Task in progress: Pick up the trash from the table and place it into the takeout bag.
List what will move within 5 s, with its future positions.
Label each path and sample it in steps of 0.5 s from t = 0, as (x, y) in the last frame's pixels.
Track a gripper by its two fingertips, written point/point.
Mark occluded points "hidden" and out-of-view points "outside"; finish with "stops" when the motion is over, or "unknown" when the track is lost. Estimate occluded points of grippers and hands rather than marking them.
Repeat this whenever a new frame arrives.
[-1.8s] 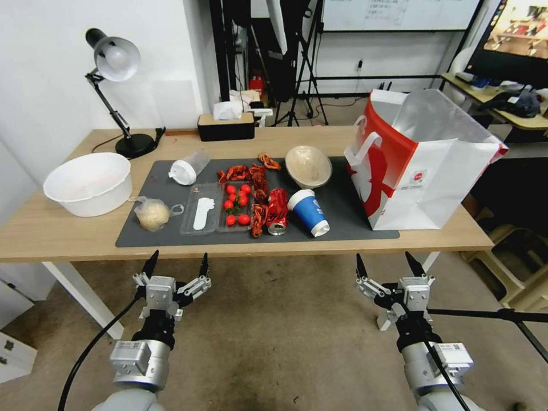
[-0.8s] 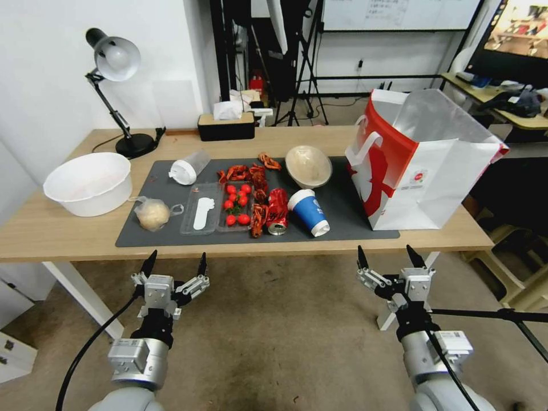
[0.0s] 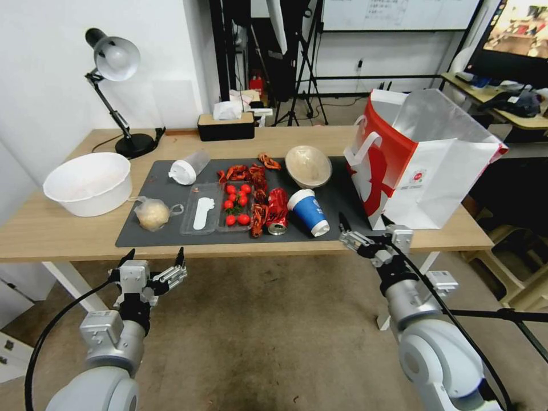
blue paper cup: (308, 212) (308, 212) (308, 212) (312, 202) (323, 175) (333, 149) (379, 123) (434, 96) hidden hidden hidden
robot's right gripper: (381, 214)/(342, 212) (354, 213)/(319, 214) (333, 218)/(300, 218) (325, 218)/(302, 218) (316, 219)/(311, 219) (318, 215)/(316, 214) (379, 114)/(376, 114) (449, 94)/(447, 93) (454, 113)/(435, 107) (463, 78)/(428, 58) (434, 69)/(399, 59)

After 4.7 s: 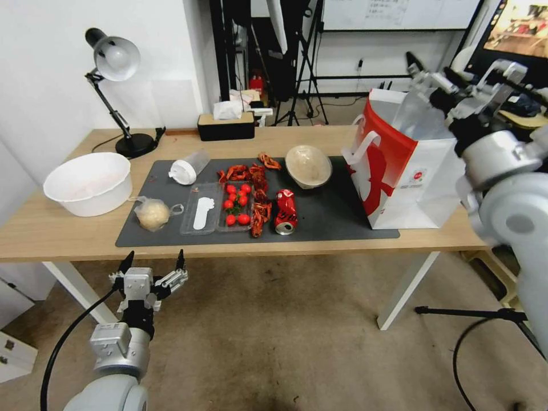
crushed red soda can: (286, 212) (286, 212) (286, 212) (286, 212) (286, 212) (286, 212) (286, 212) (304, 179) (322, 147) (361, 139) (405, 138)
robot's right gripper: (457, 69)/(422, 51) (401, 102)/(360, 108) (390, 223)/(346, 229) (378, 251)/(337, 254) (365, 234)/(325, 237) (320, 219)/(285, 220) (303, 222)/(273, 223) (295, 223)/(276, 224) (322, 182)/(300, 182) (440, 94)/(414, 88) (468, 112)/(444, 104)

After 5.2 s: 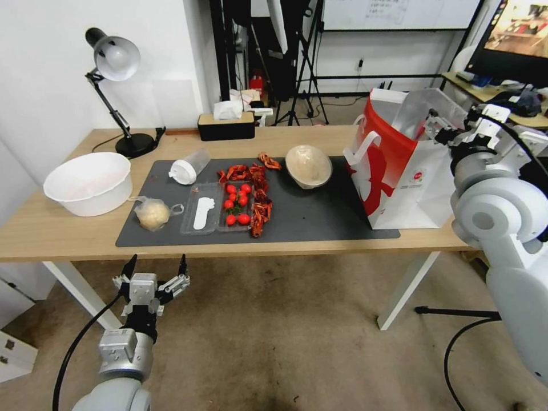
robot's right gripper: (466, 119)/(434, 109) (467, 84)/(428, 66) (388, 129)/(346, 139) (387, 194)/(341, 205) (374, 248)/(331, 253) (372, 259)/(330, 263) (373, 251)/(332, 254) (339, 203)/(311, 191) (327, 190)/(304, 175) (322, 187)/(307, 176) (317, 184)/(316, 182)

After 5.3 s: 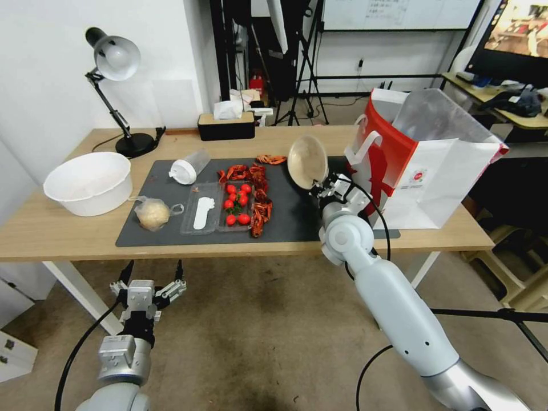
beige paper bowl: (307, 162) (308, 116) (376, 60) (440, 70) hidden hidden hidden hidden hidden hidden hidden
robot's left gripper: (135, 261)/(181, 260) (137, 261)/(182, 261) (139, 262)/(183, 262) (143, 262)/(188, 263) (142, 263)/(187, 264) (142, 261)/(187, 262) (142, 261)/(186, 262) (141, 261)/(186, 262) (142, 261)/(186, 262) (141, 261)/(185, 262) (136, 234)/(178, 236)
robot's right gripper: (317, 180)/(317, 179) (316, 146)/(316, 146) (393, 85)/(392, 85) (464, 100)/(464, 100) (464, 114)/(447, 109) (460, 78)/(424, 62) (403, 112)/(362, 114) (389, 163)/(343, 173) (390, 239)/(347, 242) (383, 259)/(342, 260) (382, 253)/(341, 254)

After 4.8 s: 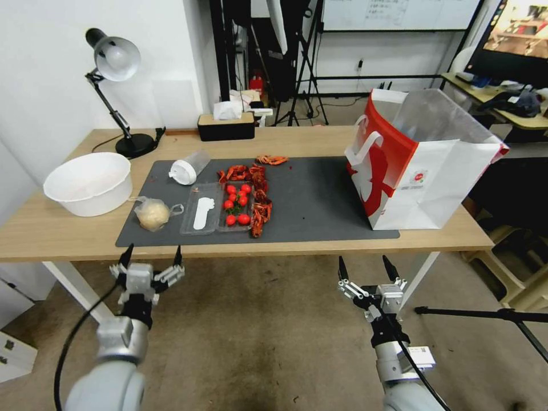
bun in clear plastic bag: (153, 213) (153, 213) (153, 213) (155, 210) (156, 206) (163, 182) (224, 132) (308, 91) (395, 74) (428, 87) (438, 107)
robot's left gripper: (135, 245)/(180, 246) (137, 220)/(175, 222) (134, 212)/(169, 215) (145, 216)/(161, 218) (155, 215)/(156, 215) (162, 191)/(163, 191) (218, 139)/(219, 140) (243, 124)/(244, 125) (342, 91)/(343, 91) (417, 91)/(418, 92) (425, 112)/(428, 114)
robot's right gripper: (383, 255)/(342, 256) (382, 252)/(340, 253) (383, 252)/(340, 252) (382, 252)/(340, 252) (380, 252)/(339, 252) (380, 251)/(338, 251) (385, 248)/(342, 248) (386, 247)/(343, 247) (385, 243)/(342, 244) stops

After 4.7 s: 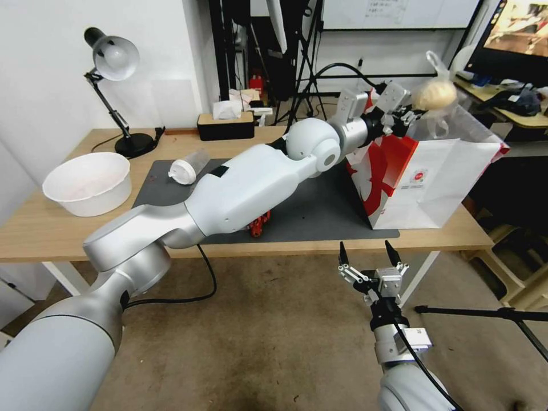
bun in clear plastic bag: (435, 95) (439, 115) hidden hidden hidden hidden hidden hidden hidden hidden hidden
robot's left gripper: (425, 108)/(426, 109) (422, 109)/(433, 115) (403, 88)/(437, 104) (329, 65)/(367, 77) (262, 96)/(295, 104) (212, 119)/(246, 128) (178, 154)/(214, 164) (132, 186)/(172, 190) (111, 224)/(153, 226) (110, 239)/(153, 240) (115, 235)/(157, 237)
robot's right gripper: (386, 240)/(343, 242) (386, 241)/(342, 242) (387, 240)/(343, 241) (389, 239)/(345, 240) (387, 240)/(344, 241) (384, 241)/(341, 243) (381, 243)/(338, 246) (377, 244)/(335, 247) stops

